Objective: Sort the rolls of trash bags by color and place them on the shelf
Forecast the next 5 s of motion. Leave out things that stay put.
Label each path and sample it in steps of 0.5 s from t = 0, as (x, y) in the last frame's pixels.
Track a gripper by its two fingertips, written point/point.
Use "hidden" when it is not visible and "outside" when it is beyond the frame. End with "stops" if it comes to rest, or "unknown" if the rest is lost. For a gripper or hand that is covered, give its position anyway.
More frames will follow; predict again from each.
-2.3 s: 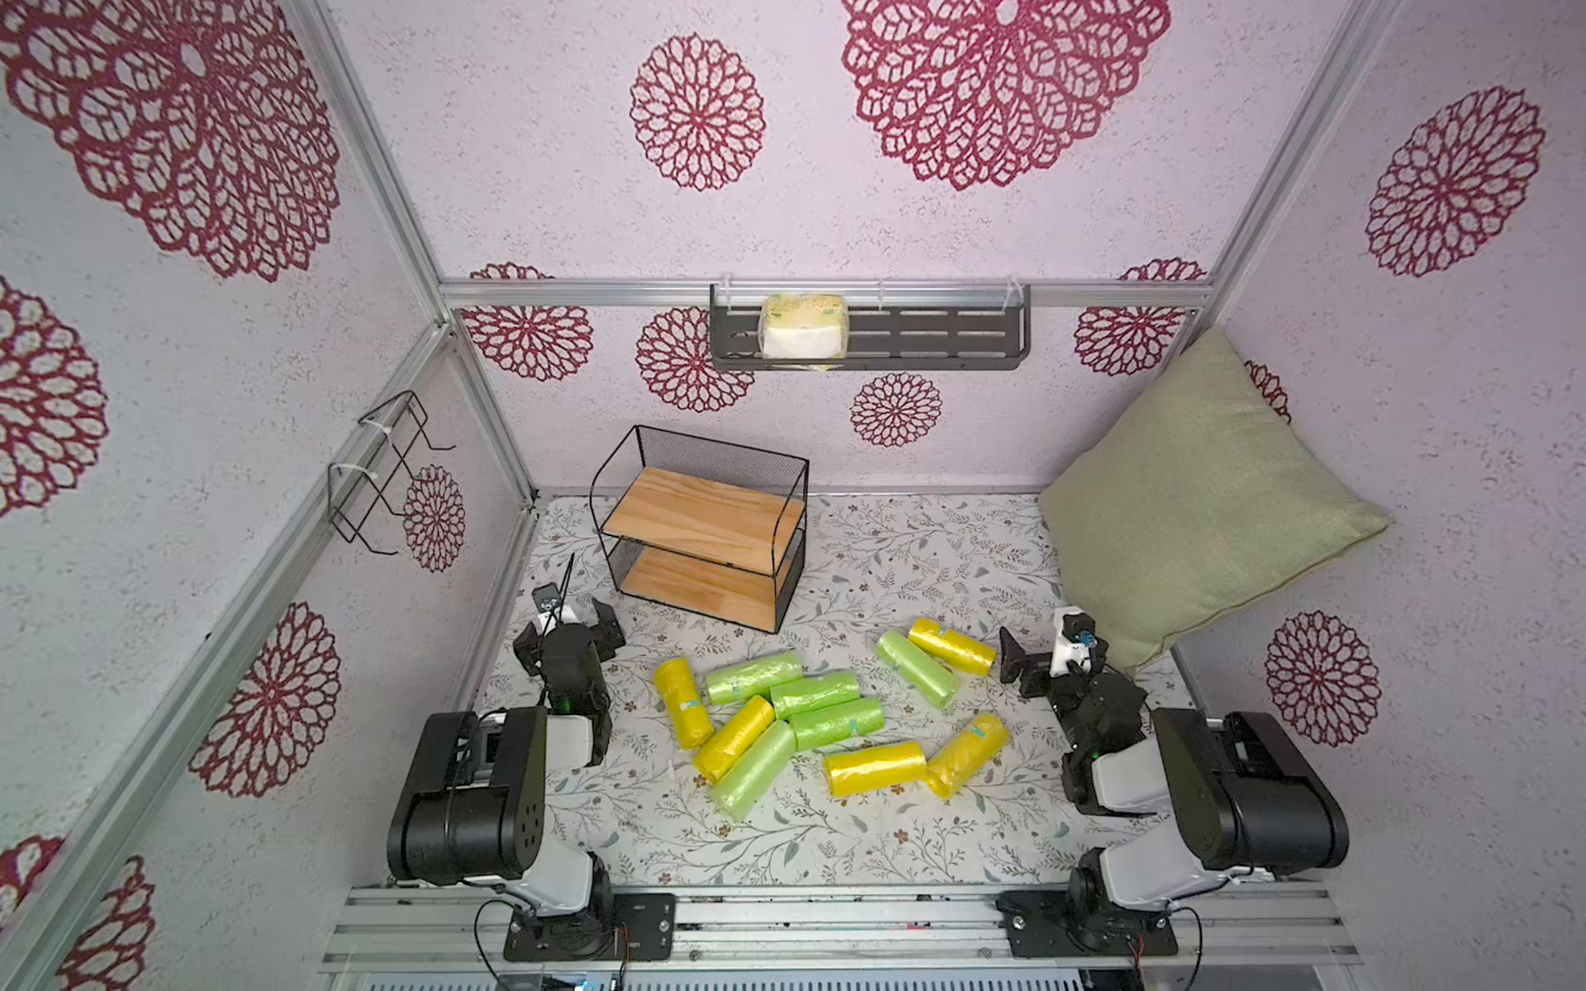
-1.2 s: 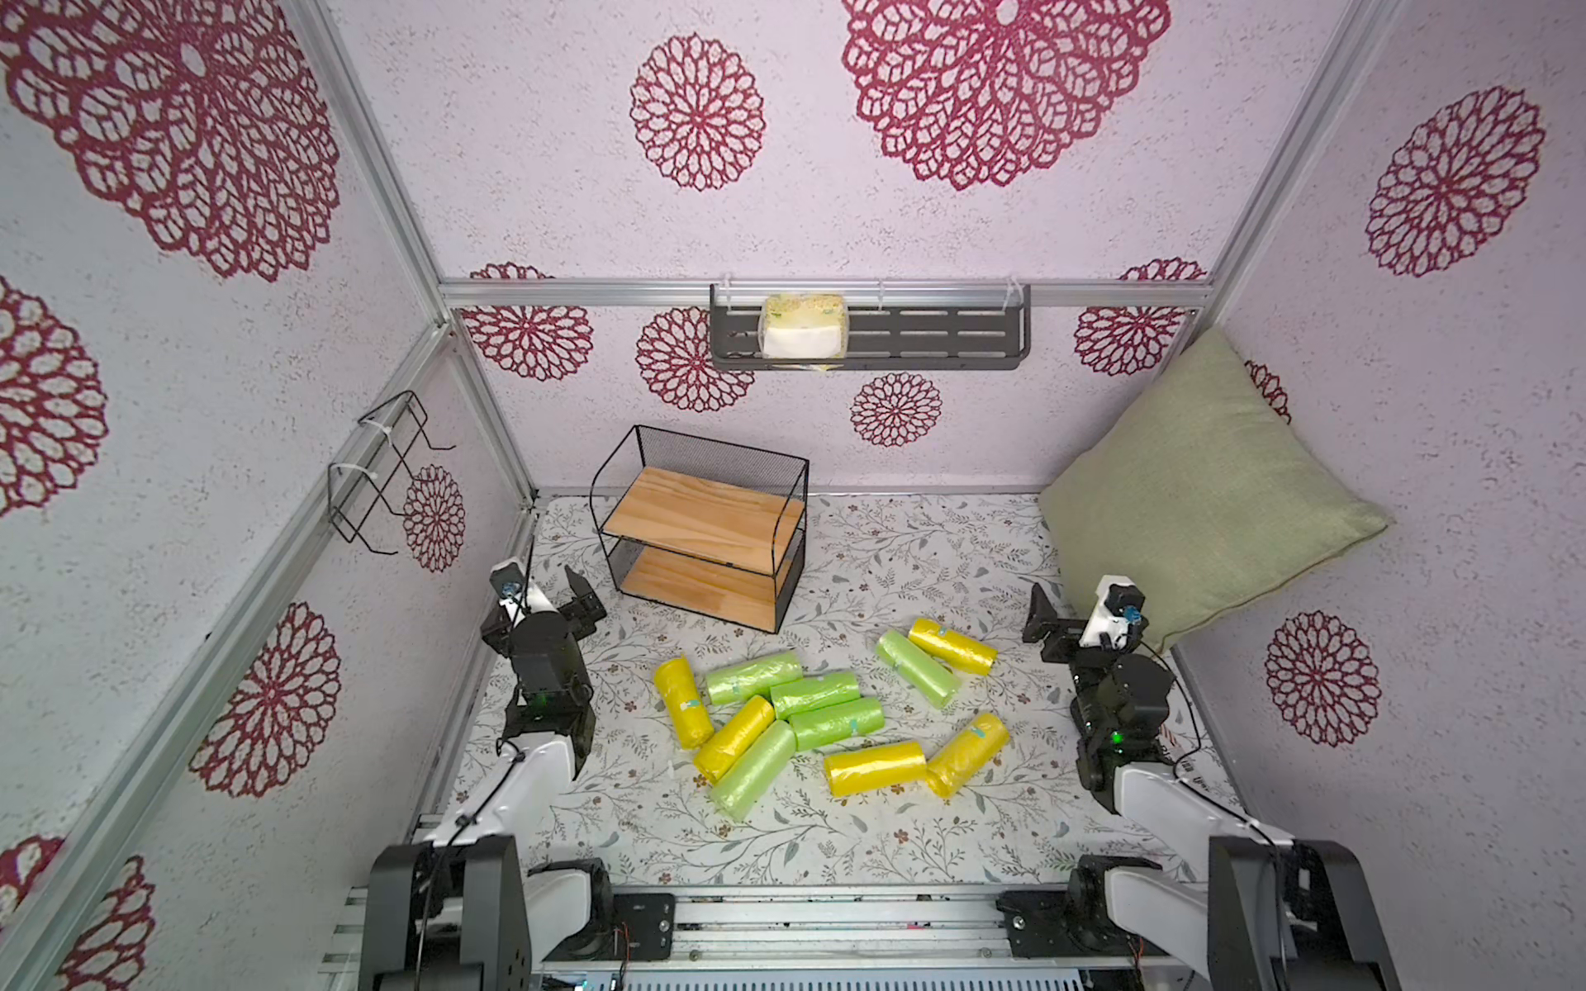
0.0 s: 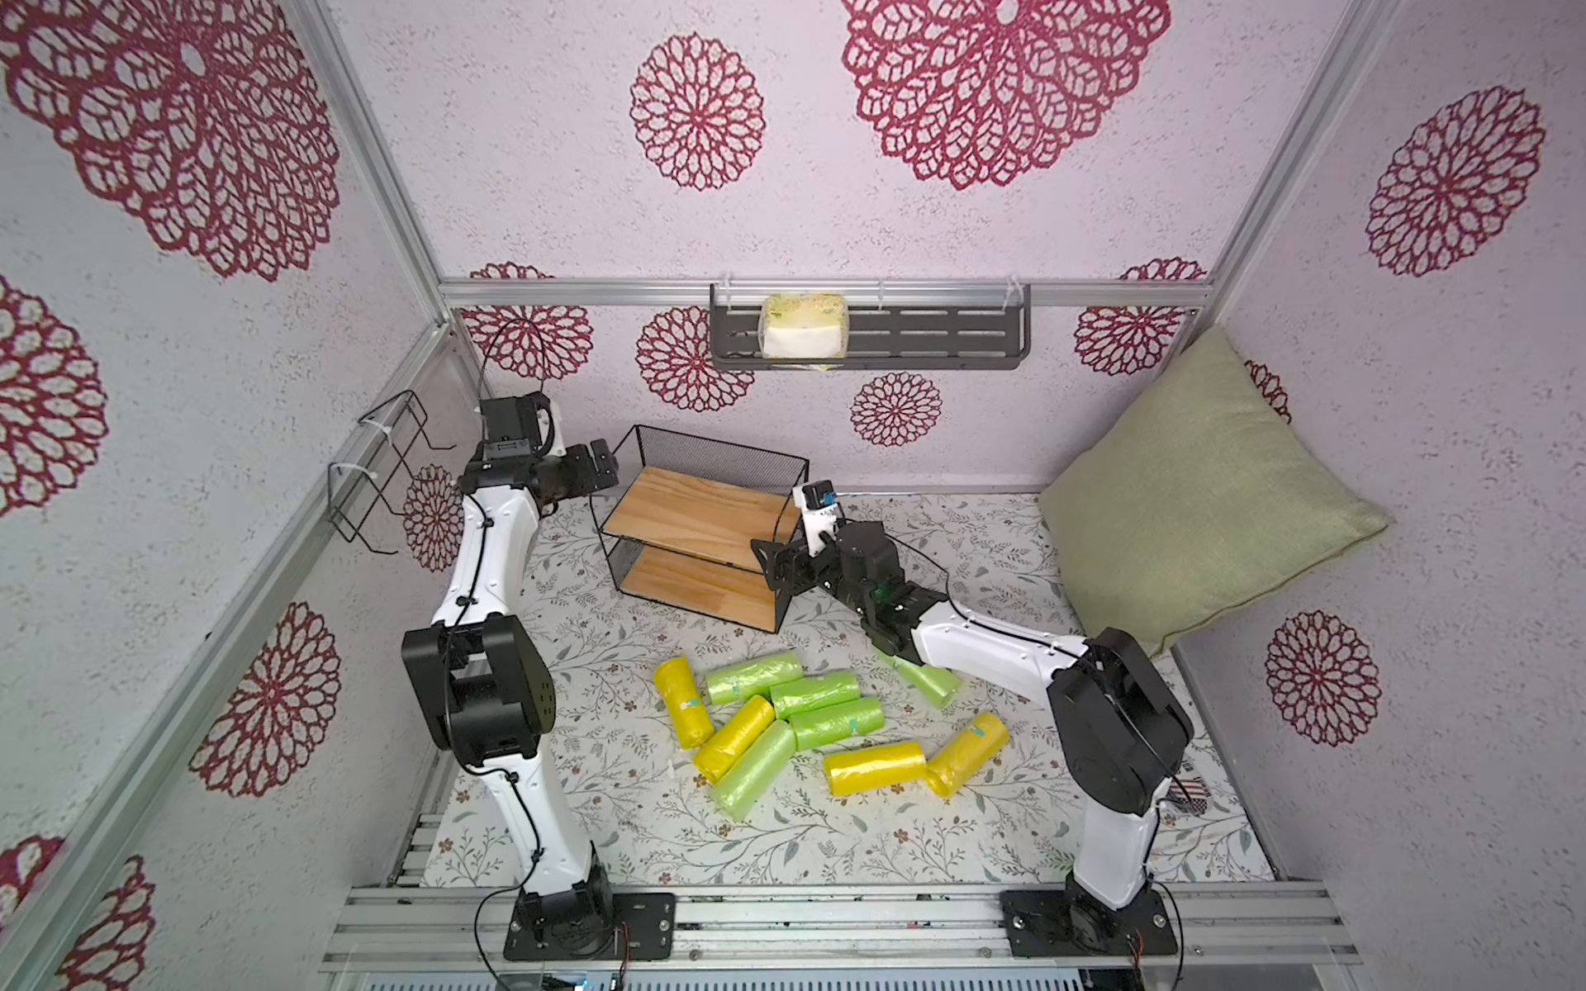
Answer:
two-tier wood and wire shelf: (704, 528) (728, 520) (741, 518) stops
green trash bag roll: (917, 666) (917, 666) (917, 666) (917, 666) (917, 666) (917, 665) (913, 661) (886, 638) (868, 635) (863, 631) (783, 582)
robot's left gripper: (564, 480)/(617, 463) (619, 501)/(666, 490) (634, 471)/(683, 462) (601, 474)/(662, 459) (756, 579)/(811, 582) (771, 607)/(822, 609) (774, 608)/(824, 610) (786, 616)/(827, 612) (823, 607)/(859, 610) (836, 627)/(851, 628) (776, 598)/(790, 596)
robot's right gripper: (753, 542)/(800, 523) (791, 525)/(823, 515) (822, 505)/(847, 499) (858, 547)/(904, 533) (900, 658)/(944, 642) (918, 682)/(959, 667) (918, 685)/(940, 672) (892, 661)/(906, 644) (877, 666)/(889, 645) (873, 662)/(885, 641) (876, 660)/(914, 609)

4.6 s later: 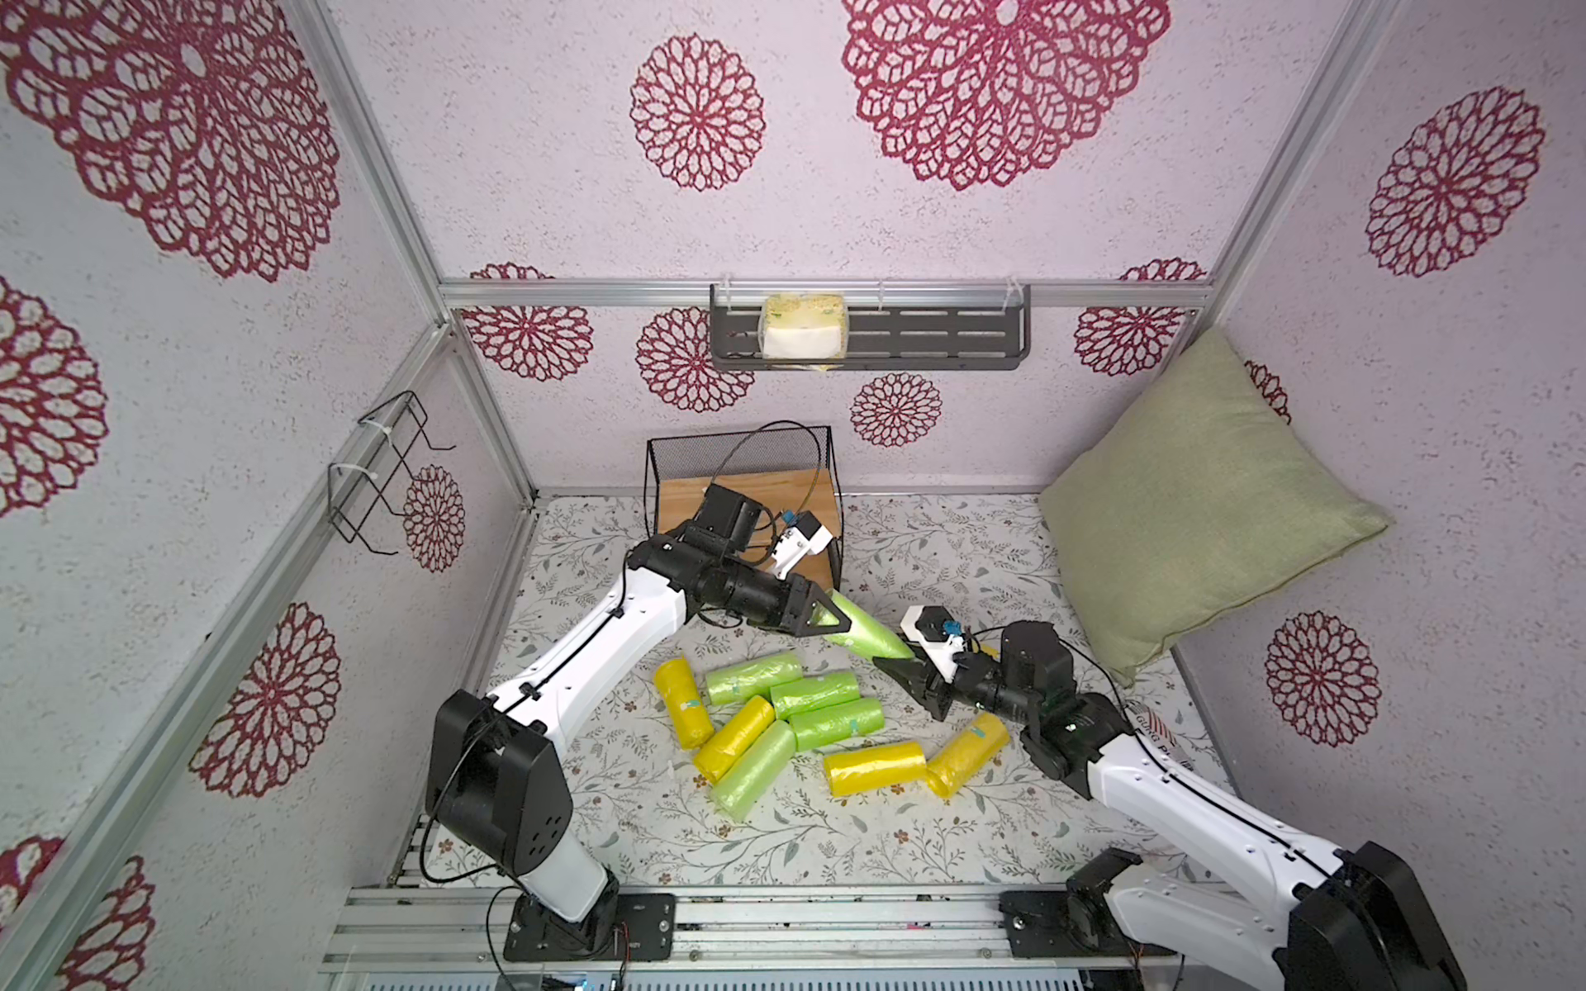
green trash bag roll: (862, 629) (763, 570) (691, 493) (691, 490) (679, 496) (664, 506) (636, 535) (608, 564) (602, 570) stops
robot's left gripper: (836, 625)/(847, 626) (740, 576)/(756, 574) (675, 496)/(697, 498) (687, 485)/(705, 496) (670, 496)/(691, 514) (661, 501)/(692, 526) (659, 498)/(705, 520) (538, 550)/(587, 525) (556, 572)/(589, 537) (574, 584)/(608, 551) (587, 581)/(613, 556)
robot's right gripper: (873, 661)/(885, 640) (880, 655)/(920, 604) (871, 644)/(910, 598) (872, 644)/(911, 598) (870, 644)/(908, 598) (870, 651)/(908, 607) (870, 653)/(909, 613) (867, 656)/(905, 623) stops

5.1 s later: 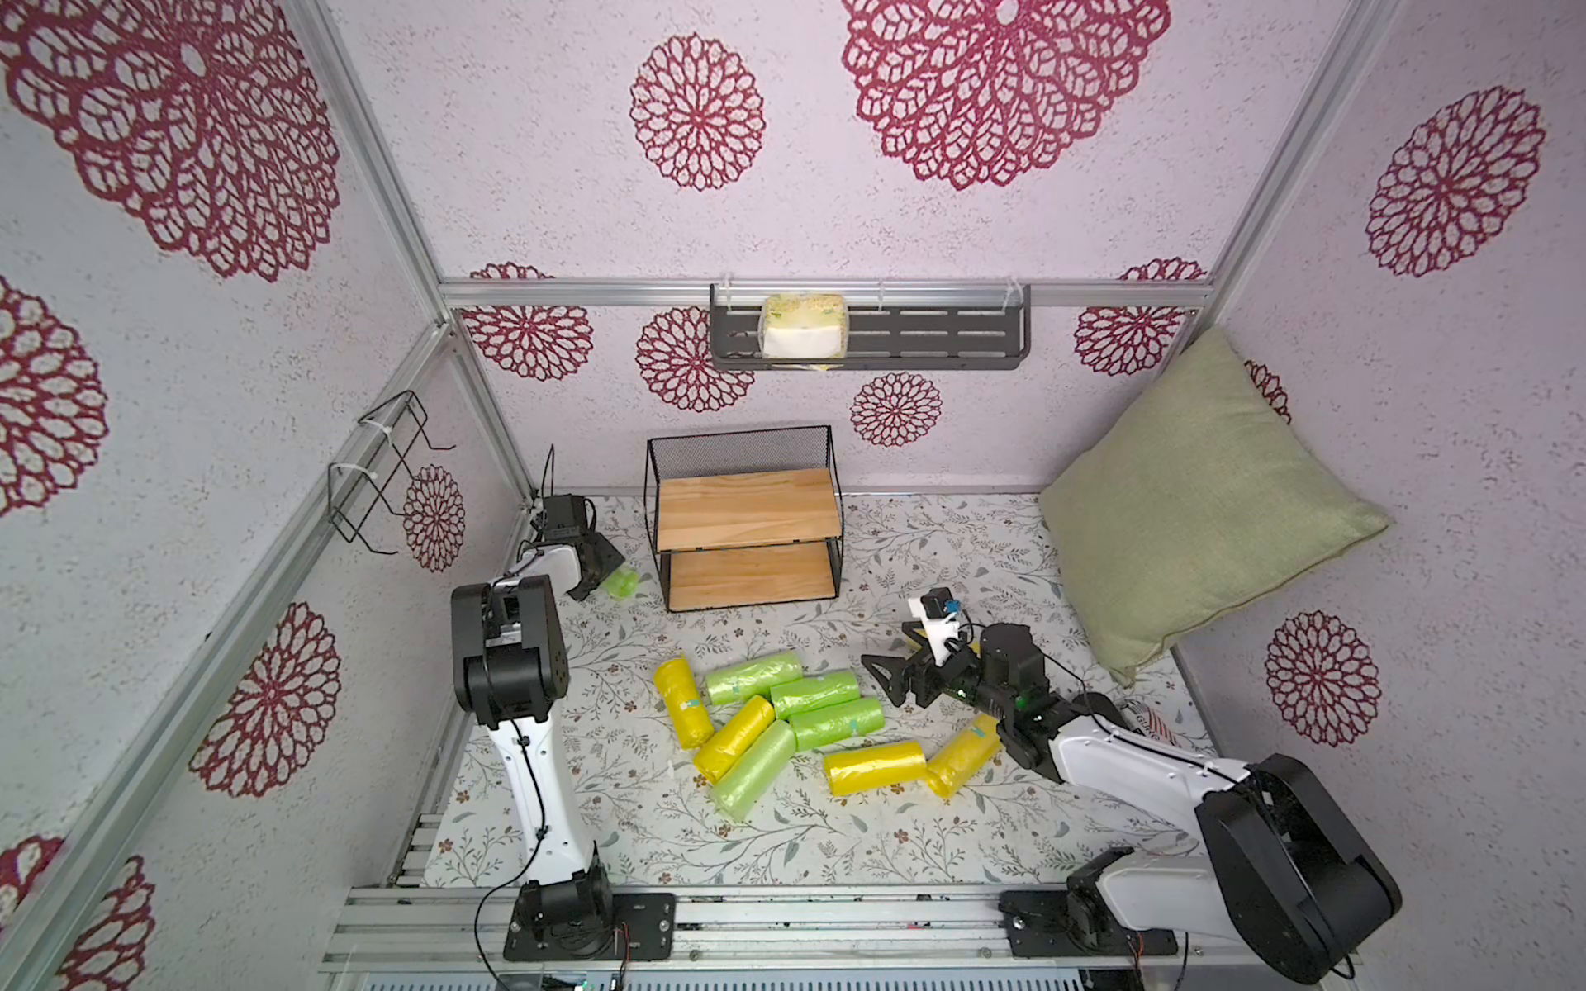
green trash bag roll: (597, 575) (590, 577) (632, 453) (691, 495) (681, 506) (677, 508) stops
robot's left gripper: (589, 580)/(612, 558) (579, 578)/(595, 563) (623, 457)/(649, 450) (678, 487)/(701, 490) (667, 498)/(696, 506) (662, 498)/(698, 508) (656, 482)/(702, 492) (682, 502)/(730, 506) (762, 622)/(801, 640) (739, 651)/(767, 681) (728, 664)/(750, 695)
robot's right gripper: (863, 659)/(902, 628) (865, 663)/(904, 633) (870, 655)/(909, 625) (877, 652)/(917, 622) (879, 657)/(919, 628) (879, 659)/(919, 631) (879, 660)/(919, 632) (868, 671)/(907, 645) (883, 680)/(925, 662) stops

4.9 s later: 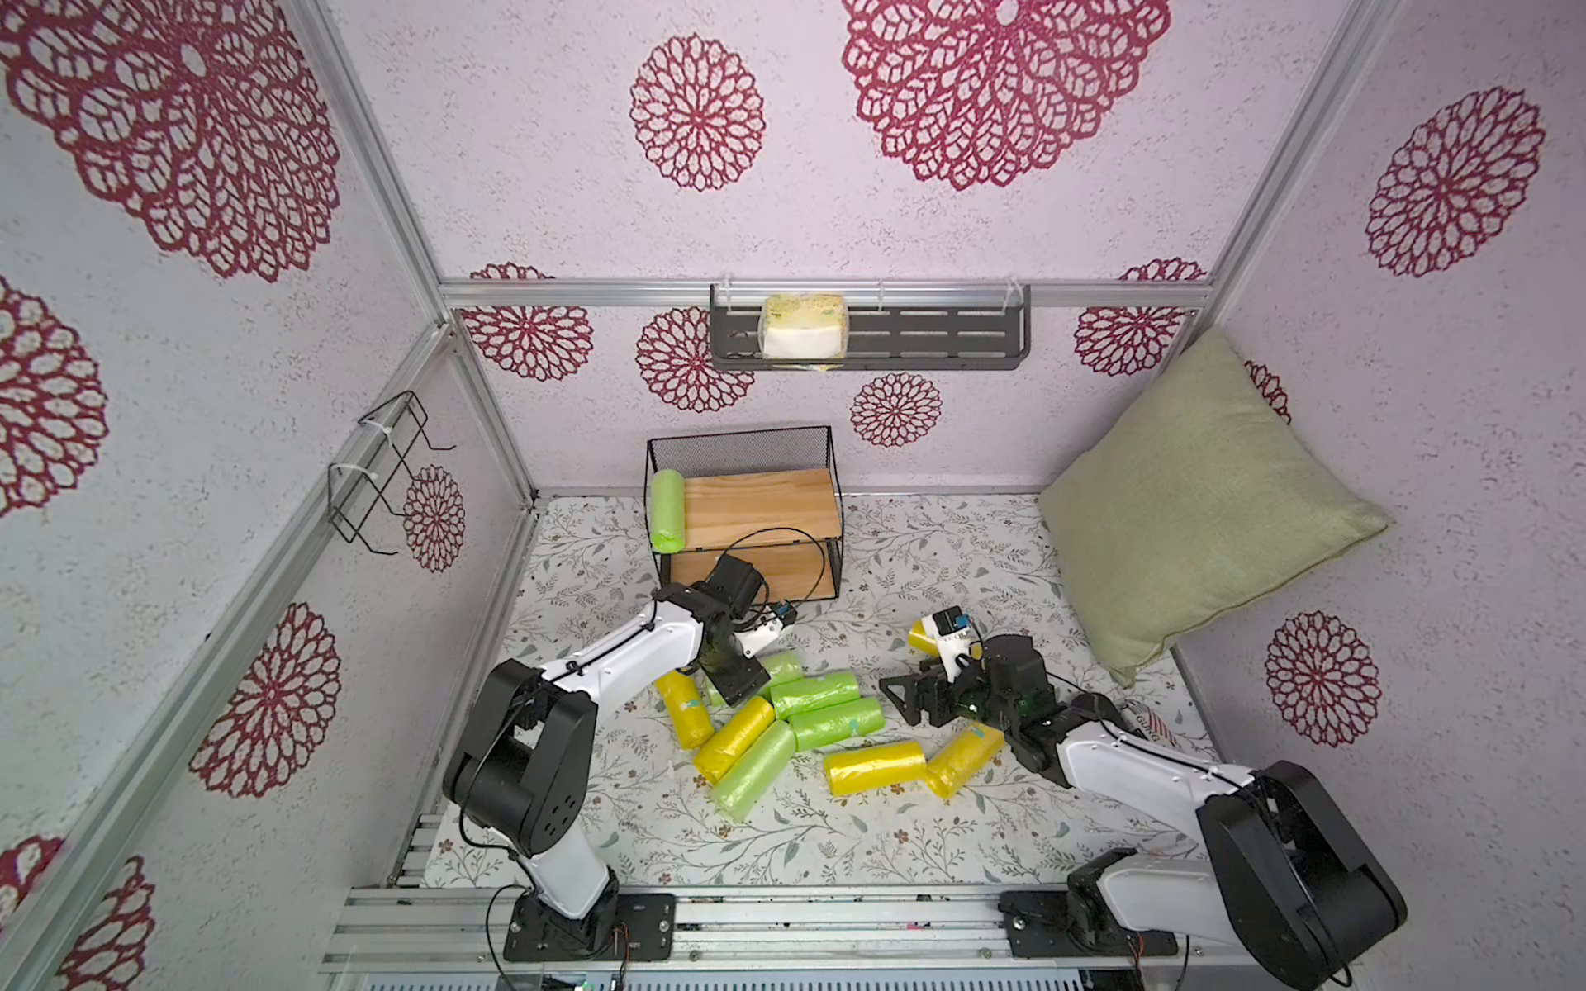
green trash bag roll: (753, 676) (756, 674) (759, 671) (761, 666) (758, 606) (750, 541) (735, 470) (726, 491) (714, 500) stops
robot's left gripper: (730, 661)/(754, 693) (728, 671)/(747, 696) (735, 666)/(755, 692) (740, 669)/(754, 684) (740, 628)/(757, 643) (723, 544)/(745, 557) (701, 468)/(727, 471) (708, 504)/(731, 506) (698, 508)/(727, 511) stops
robot's right gripper: (881, 684)/(920, 666) (881, 683)/(919, 666) (881, 682)/(919, 666) (884, 689)/(923, 673) (892, 664)/(933, 647) (892, 645)/(934, 626) stops

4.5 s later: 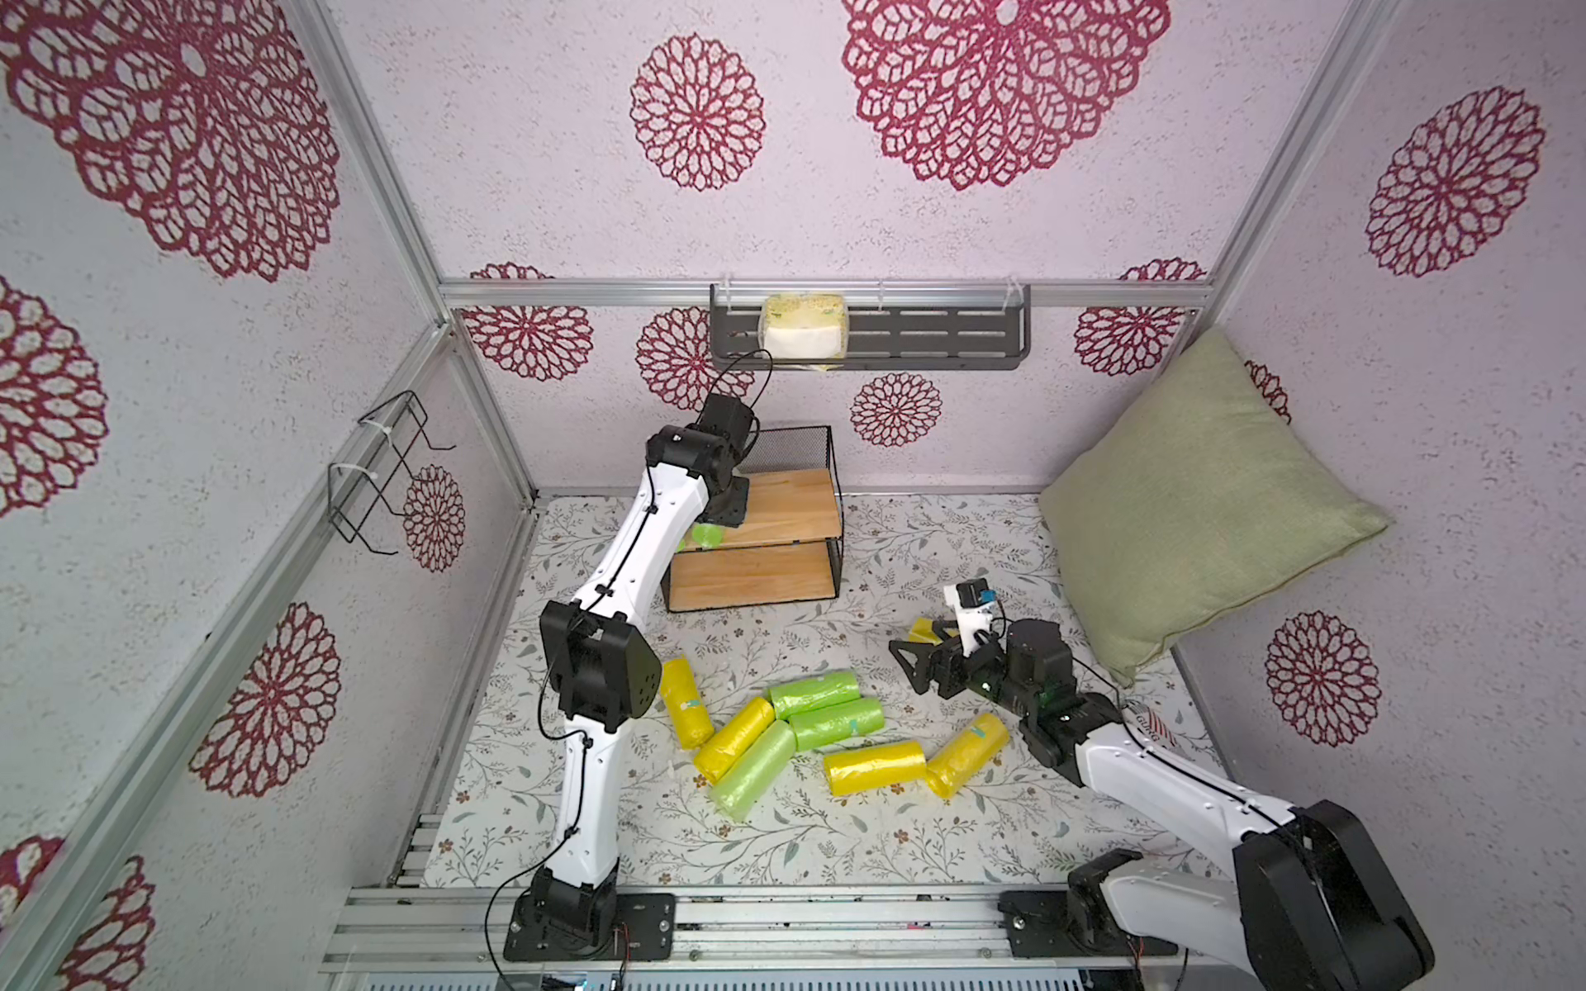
green trash bag roll: (753, 768) (753, 768) (753, 768) (753, 768) (753, 768) (753, 768) (753, 768) (753, 770) (756, 745) (755, 658) (741, 538)
robot's left gripper: (697, 510)/(725, 513) (688, 510)/(721, 513) (687, 507)/(726, 511) (698, 512)/(742, 516) (781, 626)/(815, 646) (784, 683)/(815, 706) (746, 751)/(785, 767) (740, 766)/(776, 783) (746, 763)/(771, 776) (740, 637)/(766, 647) (729, 536)/(755, 544)
robot's right gripper: (891, 645)/(932, 626) (890, 645)/(931, 627) (889, 646)/(931, 628) (880, 661)/(922, 641) (877, 702)/(919, 681) (894, 693)/(935, 677) (896, 694)/(937, 679) (896, 694)/(937, 678) (896, 694)/(937, 678) (893, 666)/(934, 649) (891, 636)/(933, 617)

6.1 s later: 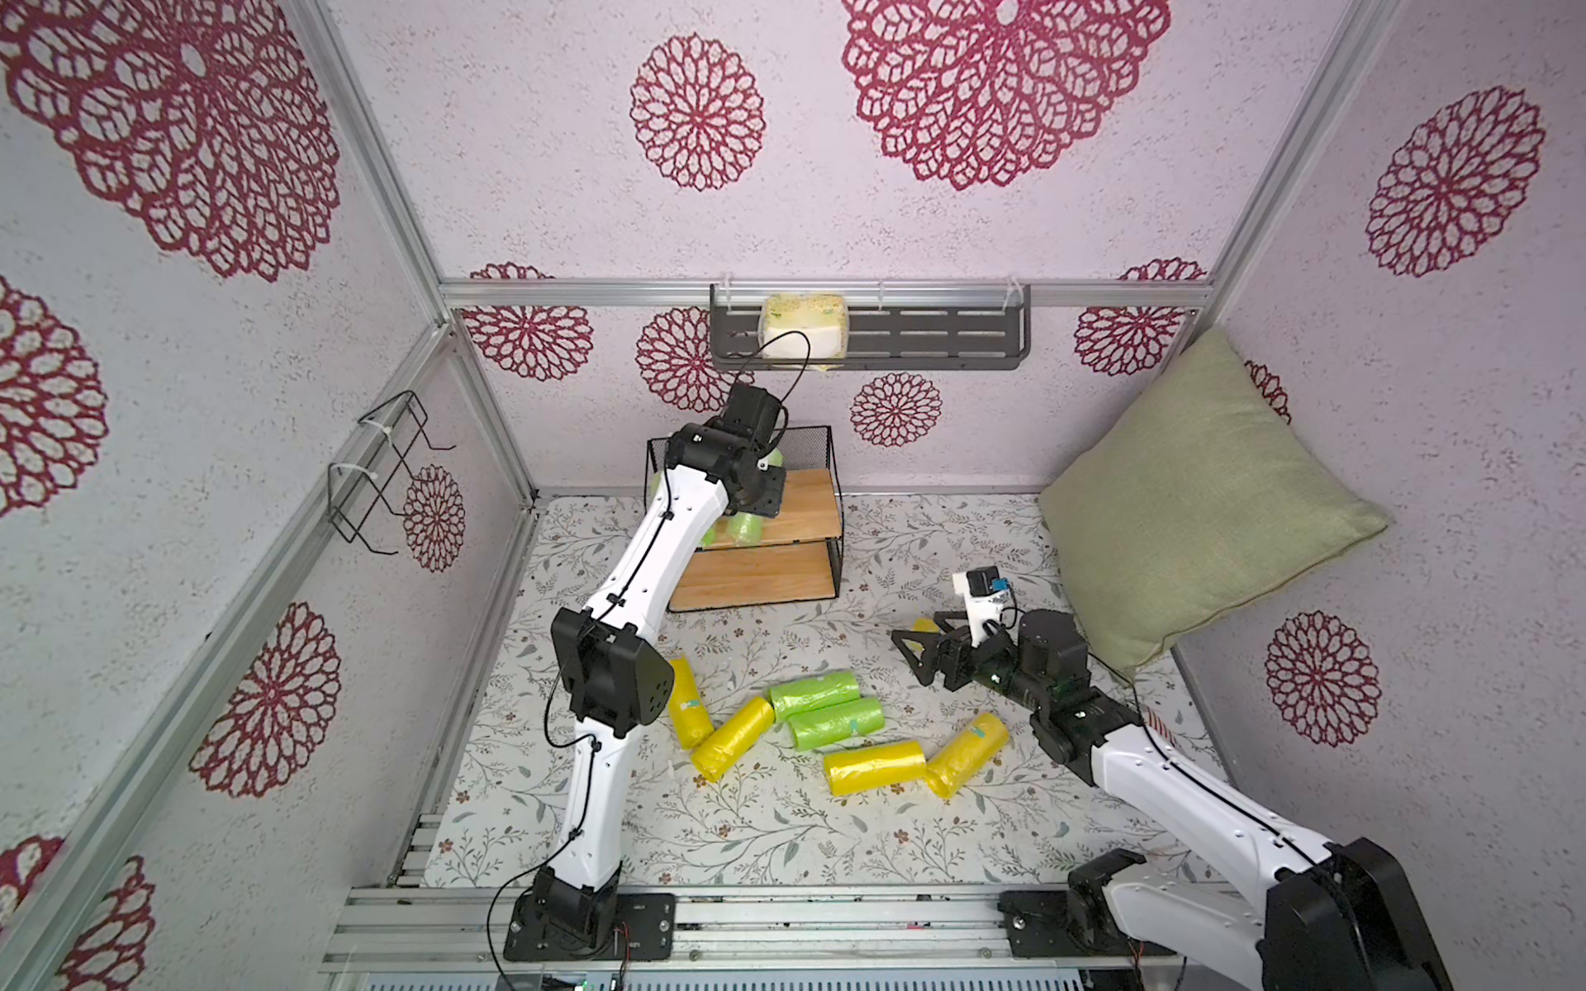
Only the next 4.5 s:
robot's left gripper: (741, 494)/(770, 499) (736, 491)/(768, 497) (741, 495)/(776, 501) (738, 501)/(766, 506) (724, 481)/(757, 488) (729, 467)/(769, 476) (782, 541)/(823, 561) (786, 667)/(816, 693) (803, 675)/(827, 702) (802, 684)/(824, 707)
robot's right gripper: (893, 635)/(934, 618) (893, 641)/(934, 625) (893, 643)/(933, 627) (892, 645)/(932, 629) (892, 645)/(932, 629) (883, 661)/(925, 643) (887, 681)/(930, 664) (901, 688)/(943, 675) (894, 695)/(933, 679) (894, 701)/(933, 685)

